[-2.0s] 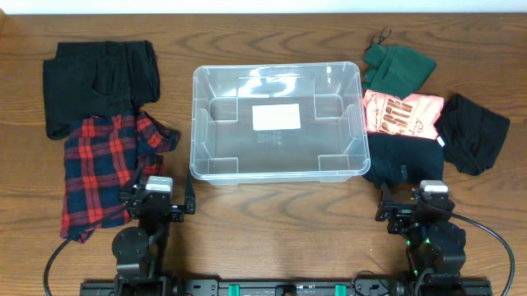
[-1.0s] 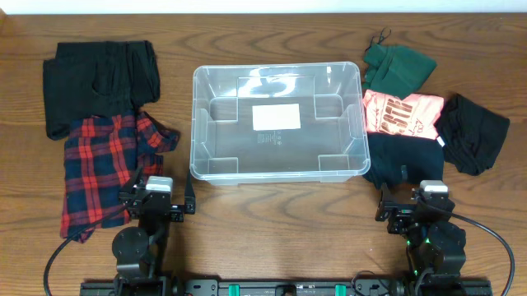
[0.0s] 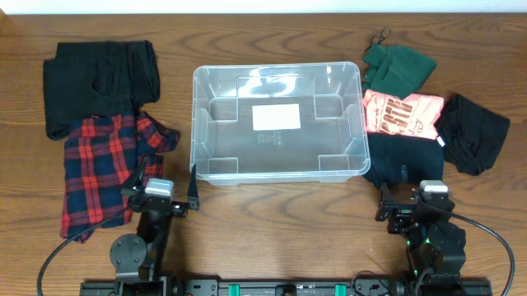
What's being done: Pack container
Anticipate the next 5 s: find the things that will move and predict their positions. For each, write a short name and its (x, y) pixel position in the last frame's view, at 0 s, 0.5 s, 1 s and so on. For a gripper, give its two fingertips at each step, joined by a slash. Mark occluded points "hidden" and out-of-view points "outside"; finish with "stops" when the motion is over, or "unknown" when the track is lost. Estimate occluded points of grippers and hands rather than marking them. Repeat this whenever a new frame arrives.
red plaid shirt: (112, 170) (112, 170) (112, 170) (112, 170) (112, 170) (112, 170) (113, 170) (116, 167) (129, 131) (177, 62) (254, 69)
robot's left gripper: (147, 158)/(193, 165) (128, 152)/(173, 146) (88, 100)/(140, 85) (32, 172)/(58, 143) (28, 187)/(54, 159) (52, 183)/(79, 162) (72, 179)/(88, 164) (90, 172)/(91, 171) (72, 122)/(73, 121) (161, 51)/(162, 51) (275, 44)/(277, 44)

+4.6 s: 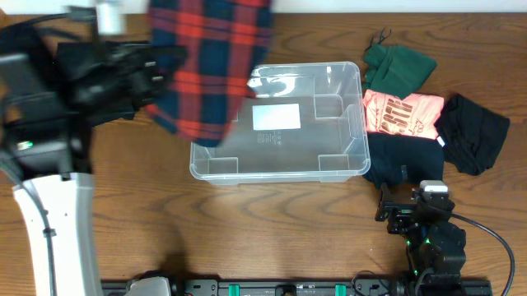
red plaid shirt: (207, 59) (266, 71) (324, 83) (298, 115) (273, 122) (264, 123) (263, 123) (262, 123) (262, 125) (263, 127) (256, 133)
robot's left gripper: (193, 49)/(194, 50) (289, 46)/(291, 45) (315, 69)/(317, 68) (287, 107)/(288, 106) (239, 125)/(247, 120) (230, 113)/(255, 92) (236, 84)/(264, 71) (256, 98)/(279, 98) (255, 105)/(276, 105) (269, 85)/(289, 84) (251, 113)/(272, 112)

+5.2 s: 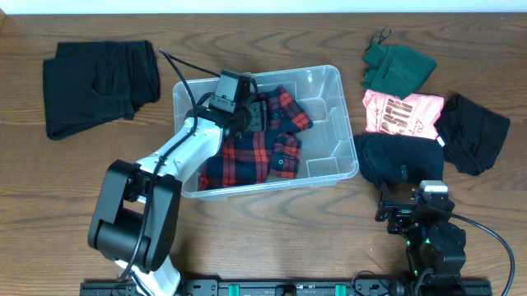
folded black pants: (99, 86) (99, 86) (99, 86) (99, 86) (99, 86) (101, 83) (102, 81) (110, 98) (123, 127) (123, 138) (120, 144)
robot's left gripper: (243, 116)/(266, 115) (221, 75)/(260, 74) (69, 93)/(101, 67) (27, 147)/(39, 116) (46, 144)/(55, 118) (69, 123)/(75, 108) (78, 109)/(79, 108) (74, 102)/(74, 101) (92, 149)/(94, 141) (42, 177)/(55, 157) (72, 169)/(92, 150)

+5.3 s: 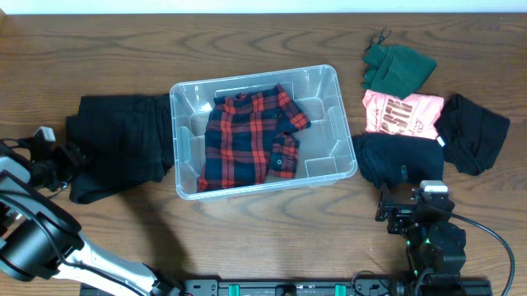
red plaid shirt: (249, 138) (250, 138) (253, 138) (255, 137) (256, 137) (256, 137) (256, 137) (256, 137) (256, 137) (257, 138) (262, 145)
folded black pants: (121, 144) (159, 125) (209, 99) (259, 74) (281, 74) (294, 83) (307, 92) (291, 108) (273, 124) (269, 129) (273, 138)
clear plastic bin: (263, 132) (264, 132) (267, 132) (269, 132) (270, 132) (271, 132) (271, 132) (271, 132) (271, 132) (271, 132) (275, 138)
robot's left gripper: (83, 162)/(94, 152) (89, 152)/(90, 151) (87, 90)/(88, 89) (237, 46)/(239, 46) (302, 59)/(304, 59) (300, 98)/(301, 97) (307, 79)/(308, 79) (258, 124)/(260, 123) (201, 128)/(221, 113) (222, 76)/(241, 72) (234, 130)/(244, 128)

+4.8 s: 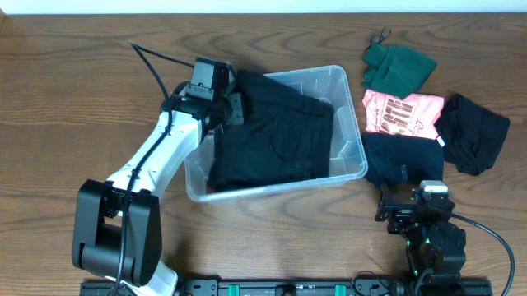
red plaid shirt: (259, 140) (268, 156) (256, 147) (243, 138) (231, 129) (231, 134) (232, 140) (232, 141) (232, 141) (222, 144) (215, 143)
folded black pants: (271, 132) (278, 152) (265, 143) (252, 133) (239, 124) (239, 130) (239, 136) (239, 137) (239, 137) (232, 141) (229, 140)
clear plastic bin: (273, 133) (280, 149) (267, 140) (255, 131) (242, 123) (242, 127) (241, 131) (241, 132) (241, 132) (231, 137) (225, 138)
robot's left gripper: (232, 114)/(243, 113) (229, 133)/(246, 131) (202, 107)/(223, 109) (186, 85)/(211, 85) (198, 80)/(220, 81) (200, 109)/(221, 110) (180, 93)/(211, 92) (129, 142)/(159, 129) (146, 144)/(160, 138) (147, 107)/(148, 107) (147, 96)/(149, 96)

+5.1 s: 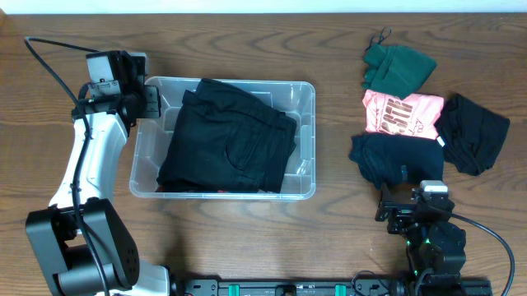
folded black pants: (228, 140) (228, 136) (229, 134) (234, 120) (234, 109) stops
clear plastic bin: (224, 138) (223, 136) (225, 133) (232, 120) (233, 110) stops
robot's left gripper: (147, 96)/(149, 96) (139, 90)/(154, 89) (143, 132)/(161, 129) (153, 123)/(155, 123) (151, 103)/(153, 103) (130, 111)/(168, 110) (89, 112)/(133, 96) (60, 135)/(100, 108) stops
robot's right gripper: (384, 184)/(426, 186) (384, 184)/(426, 186) (384, 184)/(426, 186) (384, 184)/(426, 186) (384, 184)/(426, 186) (384, 184)/(426, 186) (384, 184)/(426, 186) (378, 183)/(419, 186) (382, 155)/(418, 152) (381, 93)/(421, 101) (485, 101)/(516, 130)

